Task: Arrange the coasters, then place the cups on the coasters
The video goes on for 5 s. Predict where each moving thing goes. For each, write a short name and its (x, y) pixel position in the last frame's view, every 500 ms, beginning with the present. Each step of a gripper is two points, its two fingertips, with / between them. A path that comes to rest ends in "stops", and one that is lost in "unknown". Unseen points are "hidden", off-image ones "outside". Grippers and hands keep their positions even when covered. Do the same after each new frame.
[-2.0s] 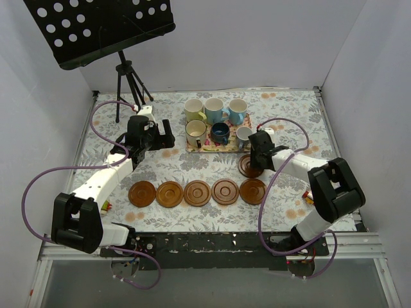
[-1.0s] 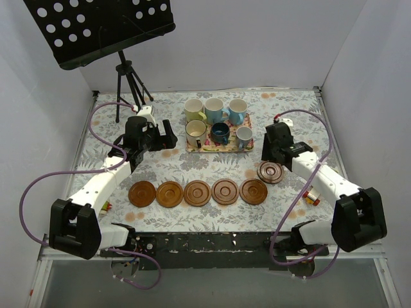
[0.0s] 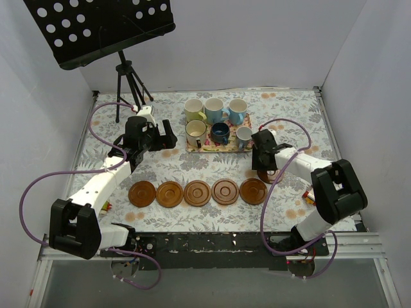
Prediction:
brown wooden coaster: (270, 171) (272, 172) (281, 180) (283, 185) (283, 188) stops
robot's left gripper: (156, 141)/(177, 138) (156, 141)/(177, 138) (157, 141)/(177, 139) (158, 142)/(178, 140) (158, 142)/(178, 140) (158, 142)/(178, 140) (158, 142)/(178, 140) (158, 142)/(179, 140) (158, 142)/(178, 139) (156, 140)/(177, 139) (147, 143)/(169, 143)
robot's right gripper: (257, 167)/(267, 168) (259, 168)/(268, 169) (269, 175)/(277, 177) (272, 180)/(279, 182) (271, 184)/(279, 186) (270, 184)/(277, 186) (269, 184)/(276, 186) (268, 184)/(276, 186) (266, 183)/(277, 186) (267, 174)/(277, 177) (263, 164)/(275, 163)

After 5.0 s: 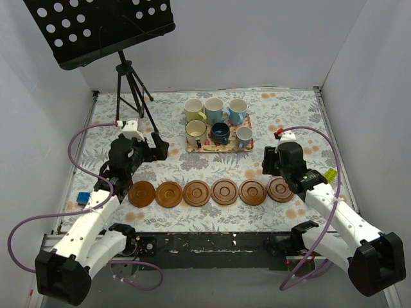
light green mug: (195, 110) (195, 110) (195, 110) (195, 110) (195, 110) (195, 110) (194, 108) (194, 105) (191, 98) (187, 91) (190, 114)
robot's left gripper: (147, 143)/(168, 143) (149, 133)/(170, 128) (181, 112)/(197, 106) (178, 107)/(189, 102) (181, 111)/(187, 109) (184, 110)/(186, 109) (184, 110)/(186, 109) (184, 106)/(186, 105) (182, 99)/(184, 99) (177, 88)/(180, 87) (168, 101)/(170, 101)
robot's right gripper: (263, 163)/(275, 163) (257, 150)/(269, 148) (255, 155)/(266, 153) (251, 162)/(261, 160) (251, 168)/(261, 167) (251, 170)/(261, 169) (251, 172)/(260, 171) (251, 173)/(260, 172) (251, 173)/(260, 172) (252, 173)/(261, 172) (253, 162)/(263, 160)

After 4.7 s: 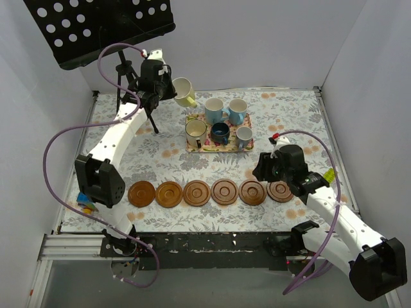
light green mug: (184, 92) (193, 127) (202, 159) (208, 173) (211, 177) (215, 180) (215, 178) (214, 173) (213, 173) (212, 175) (205, 173)
robot's left gripper: (172, 90)/(174, 89) (170, 115)/(173, 116) (196, 151)/(198, 152) (203, 163)/(206, 164) (204, 163)/(207, 165) (199, 152)/(216, 161) (186, 155)/(204, 164) (203, 177)/(218, 188) (205, 179)/(213, 183) (208, 179)/(211, 180) (200, 182)/(203, 183)
robot's right gripper: (253, 171)/(263, 170) (247, 155)/(256, 152) (219, 157)/(227, 153) (210, 164)/(218, 160) (215, 165)/(215, 165) (223, 172)/(223, 172) (223, 168)/(223, 168) (222, 164)/(222, 164) (222, 164)/(222, 164) (222, 161)/(222, 161) (215, 157)/(224, 156)

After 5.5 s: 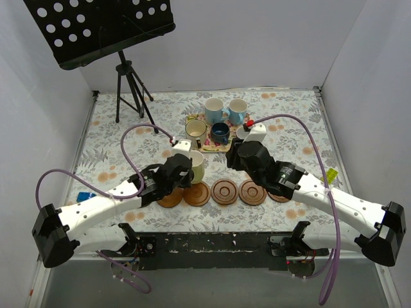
light green mug: (194, 167) (163, 160) hidden hidden hidden hidden hidden hidden hidden hidden hidden
robot's left gripper: (187, 173)/(191, 174) (155, 171)/(159, 170) (137, 178)/(141, 176) (137, 183)/(140, 181) (136, 187)/(139, 185) (134, 189)/(137, 187) (135, 189)/(138, 187) (135, 190)/(138, 188) stops
robot's right gripper: (227, 153)/(237, 153) (236, 155)/(246, 155) (242, 155)/(252, 155) (243, 155)/(253, 155) (245, 153)/(254, 154) (246, 154)/(255, 154) stops

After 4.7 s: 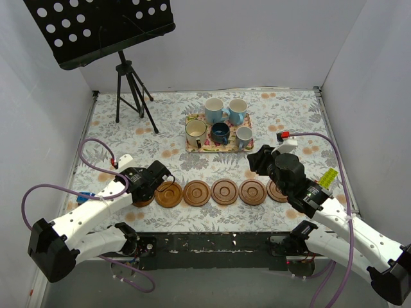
robot's left gripper: (137, 192)/(140, 189) (137, 192)/(141, 190) (138, 192)/(142, 190) (139, 193)/(142, 191) (138, 194)/(142, 192) (136, 196)/(144, 190) (138, 192)/(146, 185) (138, 170)/(157, 160) (137, 139)/(159, 131) (117, 137)/(139, 130) (118, 135)/(139, 129)
robot's right gripper: (249, 155)/(257, 155) (249, 155)/(258, 156) (249, 157)/(257, 157) (249, 157)/(257, 158) (249, 157)/(257, 158) (249, 157)/(257, 158) (249, 157)/(257, 158) (250, 157)/(258, 158) (251, 144)/(262, 142) (236, 116)/(245, 114) (219, 101)/(226, 98)

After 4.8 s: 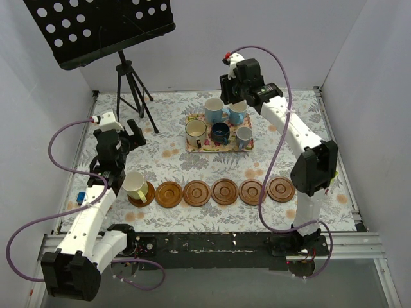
light blue mug: (215, 110) (215, 110) (215, 110) (215, 111) (216, 111) (216, 110) (217, 108) (215, 107) (211, 107) (210, 118) (210, 142)
robot's left gripper: (118, 134)/(139, 128) (118, 132)/(140, 126) (120, 132)/(141, 126) (121, 132)/(143, 126) (122, 132)/(144, 127) (122, 132)/(144, 127) (122, 132)/(144, 126) (122, 132)/(145, 126) (125, 132)/(148, 127) (142, 122)/(162, 117) (177, 144)/(195, 140)
robot's right gripper: (222, 98)/(229, 95) (216, 104)/(223, 102) (221, 103)/(227, 101) (218, 104)/(223, 102) (220, 104)/(221, 104) (220, 104)/(222, 104) (224, 101)/(225, 101) (222, 100)/(224, 100) (220, 89)/(221, 89) (216, 112)/(217, 112) (213, 149)/(214, 148)

